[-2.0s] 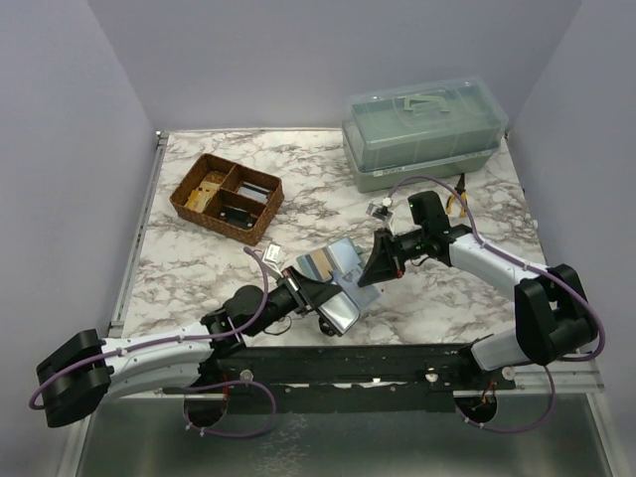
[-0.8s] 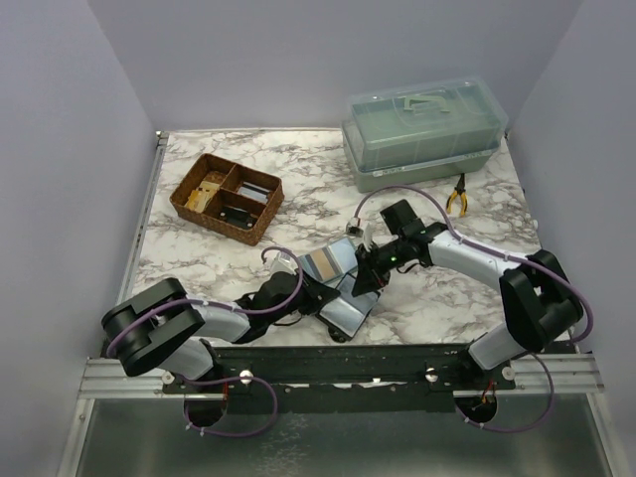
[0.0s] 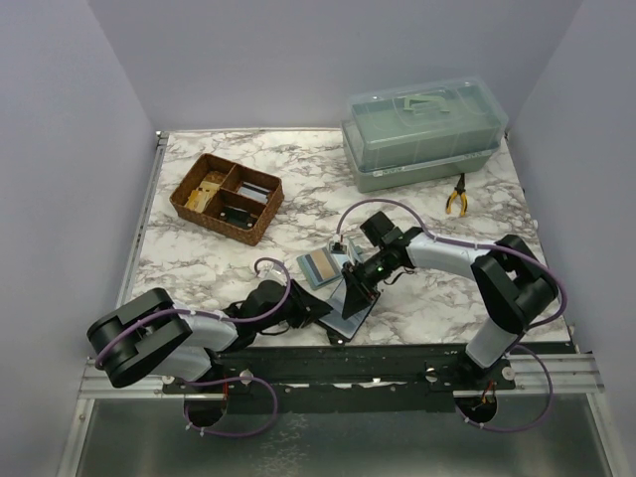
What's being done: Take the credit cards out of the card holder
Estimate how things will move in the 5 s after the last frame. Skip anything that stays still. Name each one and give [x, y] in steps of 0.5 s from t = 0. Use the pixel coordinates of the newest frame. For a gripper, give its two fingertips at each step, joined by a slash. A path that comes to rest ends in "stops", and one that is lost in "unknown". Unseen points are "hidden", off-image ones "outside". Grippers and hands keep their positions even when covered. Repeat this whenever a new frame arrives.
black card holder with clear sleeves: [349, 311] [349, 311] [349, 311] [350, 311] [356, 305] [357, 307] [353, 306] [350, 306] [351, 309] [344, 317] [329, 328]
robot's left gripper: [329, 310]/[332, 306] [331, 317]/[338, 307] [331, 318]/[338, 309] [333, 310]/[333, 309] [344, 303]/[344, 303] [352, 302]/[352, 302] [346, 304]/[346, 304] [350, 303]/[350, 303] [355, 303]/[355, 303] [341, 305]/[341, 305] [333, 310]/[333, 310]
robot's right gripper: [343, 316]/[344, 312] [343, 316]/[344, 311] [342, 315]/[344, 311] [342, 315]/[344, 311] [351, 294]/[351, 290] [362, 284]/[362, 278] [364, 289]/[363, 280] [362, 301]/[358, 292] [359, 298]/[358, 297] [353, 298]/[353, 298] [359, 298]/[358, 297]

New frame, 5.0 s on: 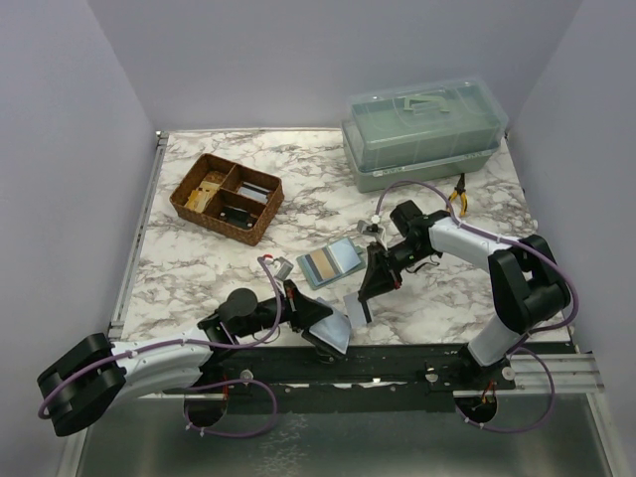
black card holder with clear sleeves: [328, 329] [344, 311] [364, 311] [372, 316] stops
gray card with black stripe: [358, 309] [376, 271] [398, 249] [409, 240] [407, 245] [393, 260] [381, 273] [380, 275] [360, 274] [254, 182] [249, 164]
robot's left gripper: [332, 310]/[332, 310] [347, 296]/[347, 296] [388, 280]/[388, 280] [361, 312]/[361, 312] [348, 315]/[351, 314] [327, 302]/[347, 301] [356, 278]/[373, 284] [375, 278]/[382, 280] [363, 282]/[363, 282] [258, 180]/[258, 180] [255, 162]/[255, 162]
robot's right gripper: [359, 298]/[358, 297] [376, 265]/[376, 265] [419, 230]/[419, 230] [417, 233]/[417, 232] [415, 237]/[415, 236] [395, 252]/[395, 251] [385, 262]/[384, 262] [384, 263]/[384, 263] [387, 263]/[386, 253] [392, 255]/[394, 242] [392, 255]/[396, 243]

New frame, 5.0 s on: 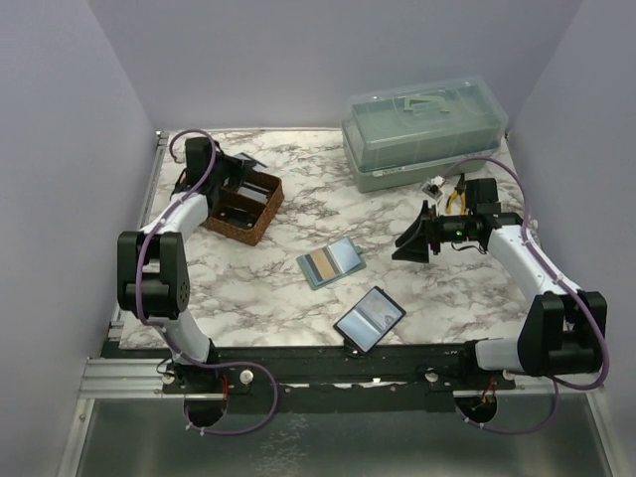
gray card with black stripe: [248, 163] [257, 179] [257, 188] stops
robot's left gripper: [254, 163]/[254, 163] [256, 173]/[256, 173] [254, 186]/[256, 172] [243, 179]/[250, 161] [307, 253]/[319, 247] [342, 301]/[360, 304] [353, 300]/[368, 304] [357, 304]/[365, 299] [366, 308]/[371, 303] stops
robot's right gripper: [393, 255]/[396, 243] [392, 256]/[395, 245] [393, 256]/[396, 245] [393, 258]/[396, 246] [396, 271]/[395, 251] [397, 281]/[395, 259] [393, 281]/[392, 266] [380, 281]/[380, 276] [377, 287]/[379, 282] [374, 293]/[376, 288] [373, 294]/[376, 288]

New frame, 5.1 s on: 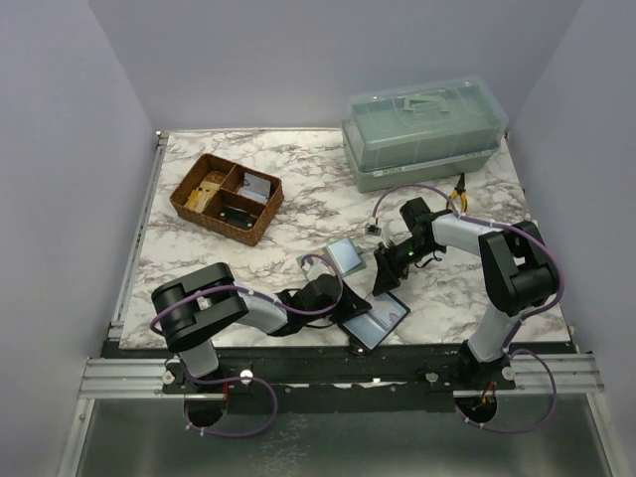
robot's left gripper: [365, 309]/[369, 306] [366, 307]/[367, 306] [365, 305]/[366, 305] [359, 300]/[360, 299] [346, 288]/[362, 285] [359, 287]/[370, 289] [361, 294]/[367, 295] [363, 296]/[367, 297] [363, 296]/[366, 296] [357, 296]/[367, 297] [351, 289]/[366, 288]

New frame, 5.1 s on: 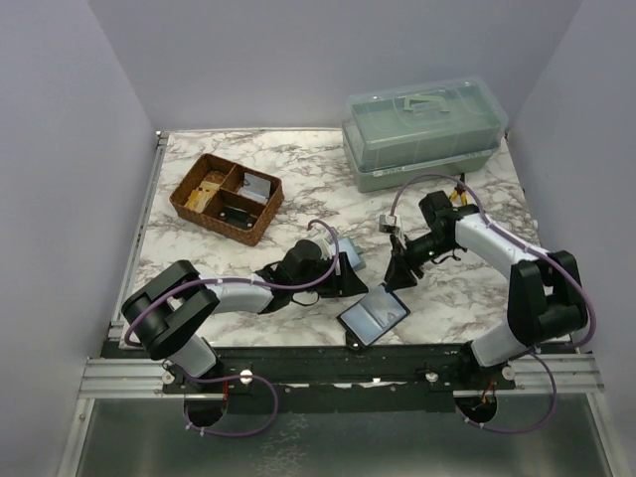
robot's left gripper: [352, 290]/[367, 289] [361, 291]/[374, 290] [367, 296]/[379, 296] [369, 296]/[379, 297] [367, 298]/[376, 298] [364, 298]/[373, 298] [362, 304]/[372, 306] [356, 308]/[365, 309] [358, 309]/[366, 310] [359, 308]/[365, 309] [351, 305]/[359, 305]
robot's right gripper: [385, 290]/[385, 280] [397, 327]/[388, 298] [400, 323]/[392, 293] [399, 318]/[392, 290] [394, 313]/[392, 287] [392, 311]/[391, 291] [387, 305]/[386, 284] [376, 300]/[375, 288] [370, 298]/[369, 290] [368, 303]/[368, 295] [366, 303]/[366, 302]

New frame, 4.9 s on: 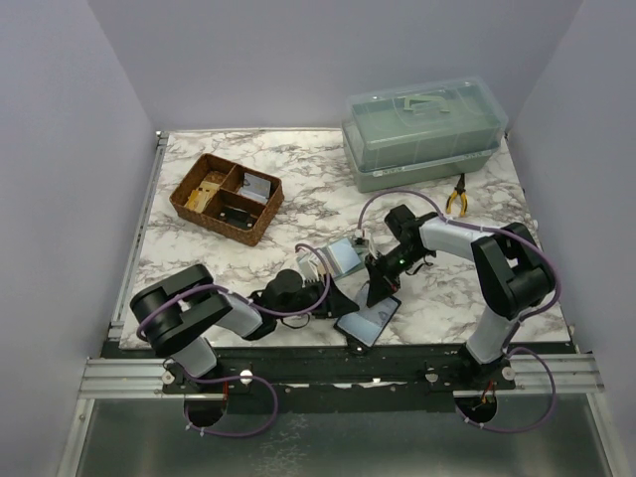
black card holder with clear sleeves: [368, 316] [363, 309] [363, 299] [363, 294] [362, 293] [364, 291] [366, 289] [367, 286] [367, 285] [372, 278] [379, 275]
pale printed card: [377, 307] [371, 301] [372, 292] [374, 287] [374, 283] [375, 279] [377, 275] [378, 272] [378, 272] [369, 274] [356, 270]
robot's left gripper: [353, 307]/[359, 307] [352, 289]/[360, 286] [355, 284]/[363, 276] [358, 284]/[370, 273] [356, 284]/[368, 275] [363, 276]/[368, 271] [366, 272]/[370, 267] [369, 267]/[369, 267] [367, 269]/[367, 269] [358, 272]/[358, 272] [346, 265]/[346, 265]
robot's right gripper: [367, 305]/[367, 304] [364, 296]/[364, 296] [369, 279]/[369, 279] [370, 277]/[370, 277] [372, 271]/[372, 271] [373, 270]/[373, 270] [374, 269]/[374, 269] [377, 266]/[377, 266] [379, 266]/[378, 266] stops

